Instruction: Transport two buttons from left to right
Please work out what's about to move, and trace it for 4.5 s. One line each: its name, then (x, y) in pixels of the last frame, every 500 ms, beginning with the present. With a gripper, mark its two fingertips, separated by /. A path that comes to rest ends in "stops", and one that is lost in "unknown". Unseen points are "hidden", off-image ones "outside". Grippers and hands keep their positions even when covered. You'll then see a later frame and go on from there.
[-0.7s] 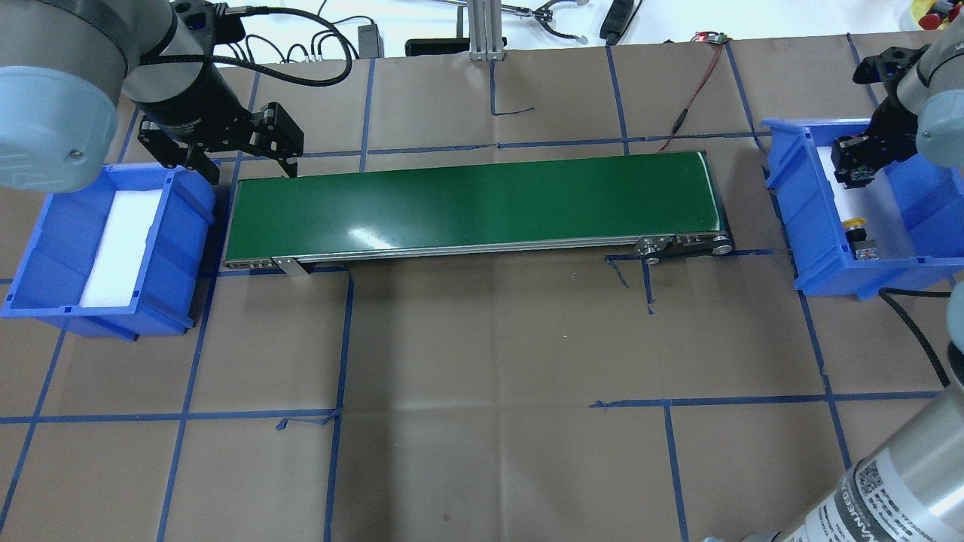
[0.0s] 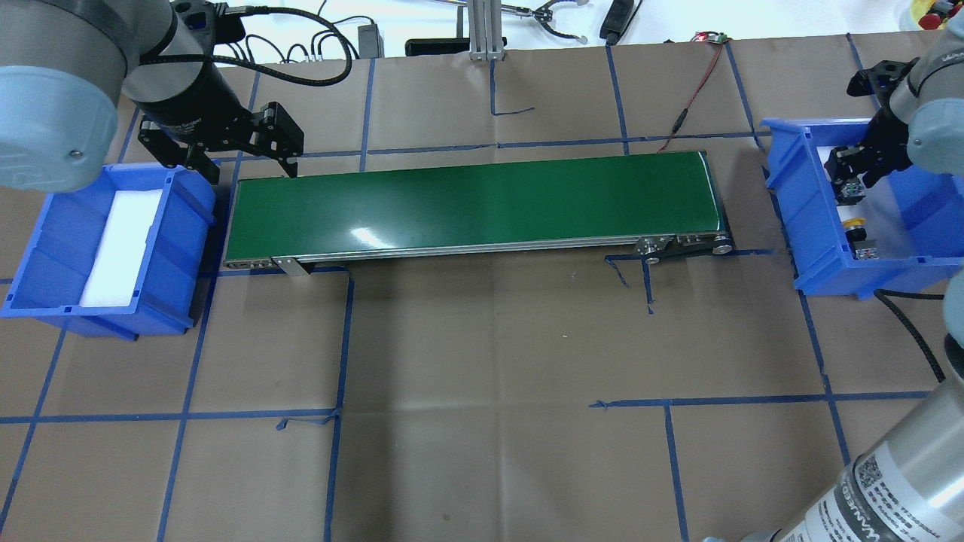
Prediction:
robot's right gripper: (840, 184)/(869, 179) (844, 160)/(903, 151) (859, 111)/(926, 95) (809, 98)/(886, 92) (708, 125)/(793, 127) (678, 145)/(763, 145) (673, 148)/(758, 149) (666, 159)/(749, 160) stops

